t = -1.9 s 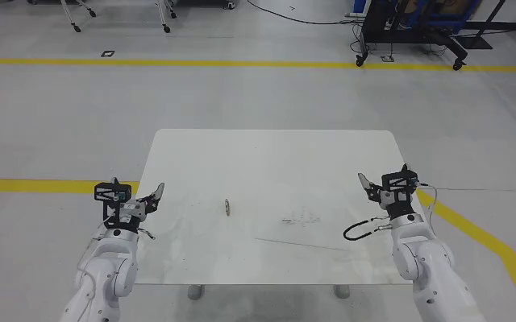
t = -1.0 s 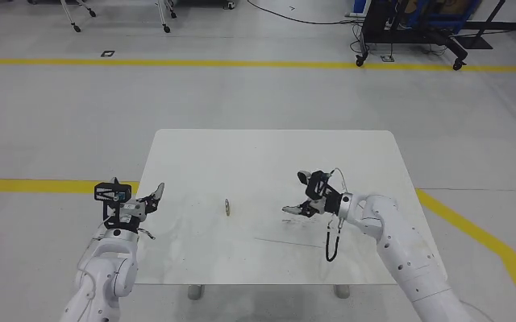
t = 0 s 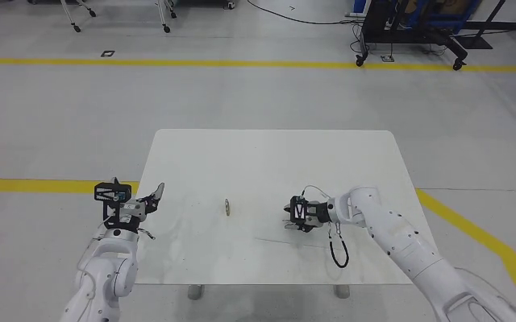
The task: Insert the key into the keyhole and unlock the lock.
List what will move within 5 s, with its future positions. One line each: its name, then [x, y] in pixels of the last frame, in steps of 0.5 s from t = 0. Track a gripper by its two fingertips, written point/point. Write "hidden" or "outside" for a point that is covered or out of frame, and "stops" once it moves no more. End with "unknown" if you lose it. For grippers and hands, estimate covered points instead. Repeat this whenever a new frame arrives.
robot's left gripper: [116, 180]/[168, 185] [116, 180]/[168, 185] [116, 180]/[168, 185] [116, 180]/[168, 185] [118, 182]/[169, 187] [185, 167]/[227, 193] [237, 168]/[266, 204] [253, 172]/[274, 209] [252, 177]/[272, 213] [253, 179]/[272, 215] [233, 154]/[263, 189]
robot's right gripper: [286, 229]/[286, 209] [283, 225]/[283, 213] [283, 218]/[283, 218] [284, 210]/[284, 210] stops

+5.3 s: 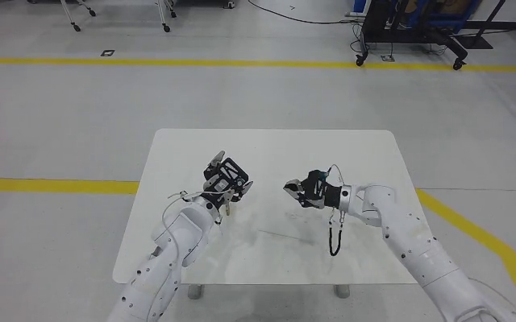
small metal key: [285, 189] [294, 179] [287, 180] [282, 176] [277, 173] [272, 170] stops
robot's left gripper: [219, 152]/[255, 187] [219, 152]/[255, 187] [224, 163]/[256, 172] [227, 165]/[257, 173] [249, 165]/[256, 169] [265, 170]/[272, 172] [269, 172]/[273, 173] [272, 175]/[274, 175] [267, 172]/[272, 173] stops
robot's right gripper: [284, 188]/[284, 188] [295, 176]/[296, 175] [287, 173]/[287, 173] [287, 167]/[287, 167] [279, 165]/[279, 165] [273, 167]/[273, 167] [274, 164]/[274, 164] [275, 162]/[275, 162] [277, 160]/[277, 160] [274, 162]/[274, 162] [272, 163]/[272, 163]

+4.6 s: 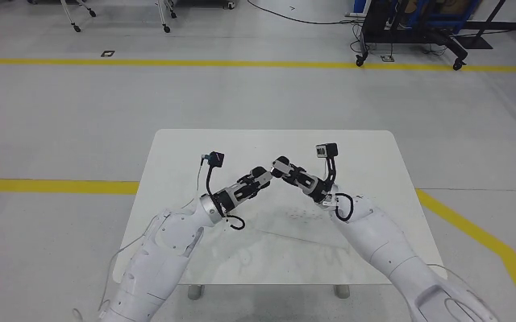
small metal key: [271, 171] [270, 171] [268, 168] [268, 169] [268, 169] [260, 165] [267, 183] [273, 201] stops
robot's left gripper: [269, 173]/[273, 174] [269, 173]/[270, 173] [266, 170]/[267, 170] [265, 170]/[269, 170] [266, 169]/[267, 169] [259, 165]/[259, 165] [261, 170]/[261, 171] [273, 203]/[274, 203] stops
robot's right gripper: [273, 162]/[273, 162] [272, 164]/[272, 164] [273, 164]/[273, 164] [271, 166]/[271, 166] [269, 168]/[269, 168] [277, 170]/[267, 168] [282, 182]/[278, 170] [283, 208]/[284, 190] [276, 208]/[276, 197] [277, 208]/[276, 200] [277, 204]/[277, 204]

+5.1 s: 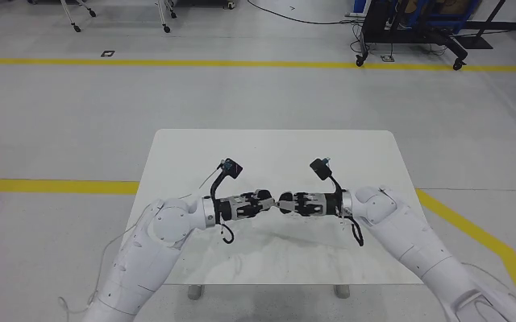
small metal key: [275, 204] [298, 184] [313, 174] [313, 174] [313, 174] [313, 174] [313, 174] [313, 174] [313, 174] [308, 174] [298, 169]
brass padlock: hidden [227, 207] [227, 207] [227, 207] [227, 207] [227, 207] [227, 207] [228, 204] [237, 184] [241, 172] [241, 166]
robot's left gripper: [274, 200]/[276, 202] [251, 180]/[271, 192] [247, 176]/[268, 188] [197, 201]/[234, 229] [212, 203]/[242, 220] [220, 201]/[236, 208] [232, 205]/[233, 205] [233, 203]/[234, 203] [243, 179]/[244, 180] [235, 169]/[235, 169] [234, 160]/[233, 160]
robot's right gripper: [277, 204]/[277, 203] [301, 184]/[301, 184] [317, 175]/[317, 175] [317, 175]/[317, 175] [317, 175]/[317, 175] [317, 175]/[317, 175] [317, 175]/[317, 175] [317, 175]/[317, 175] [317, 175]/[317, 175] [317, 175]/[317, 175] [301, 170]/[301, 170]

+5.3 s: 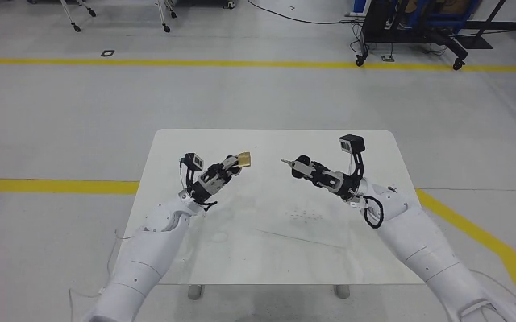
small metal key: [288, 162] [266, 164] [250, 167] [243, 165] [242, 156] [256, 148] [263, 148] [261, 155] [258, 161] [255, 168] [255, 166]
brass padlock: [242, 160] [242, 158] [242, 156] [244, 156] [245, 156] [249, 161] [261, 176] [264, 183] [257, 182] [248, 177] [246, 168]
robot's left gripper: [238, 158]/[237, 157] [242, 158]/[242, 158] [235, 151]/[235, 151] [242, 155]/[241, 154] [245, 157]/[245, 156] [248, 159]/[248, 159] [270, 186]/[269, 186] [269, 188]/[269, 188] [263, 182]/[263, 182] [254, 167]/[254, 167] [249, 158]/[249, 158]
robot's right gripper: [293, 163]/[292, 163] [277, 166]/[277, 166] [251, 170]/[251, 170] [246, 167]/[246, 167] [246, 157]/[246, 157] [256, 150]/[256, 150] [273, 146]/[273, 146] [264, 156]/[264, 156] [264, 164]/[264, 164] [260, 169]/[260, 169] [261, 167]/[261, 166]

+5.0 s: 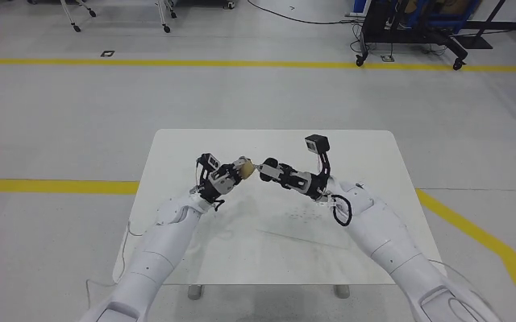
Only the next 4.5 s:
small metal key: [255, 166] [286, 178] [282, 178] [264, 182] [268, 179] [272, 177] stops
brass padlock: [246, 168] [260, 163] [263, 166] stops
robot's left gripper: [249, 158]/[249, 158] [264, 156]/[264, 156] [267, 160]/[267, 160] stops
robot's right gripper: [261, 167]/[261, 166] [291, 179]/[291, 179] [285, 183]/[285, 183] [268, 183]/[268, 183] [277, 176]/[277, 176] [275, 178]/[275, 178] [277, 176]/[277, 177] [276, 177]/[276, 177] [279, 173]/[279, 173] [280, 173]/[280, 173]

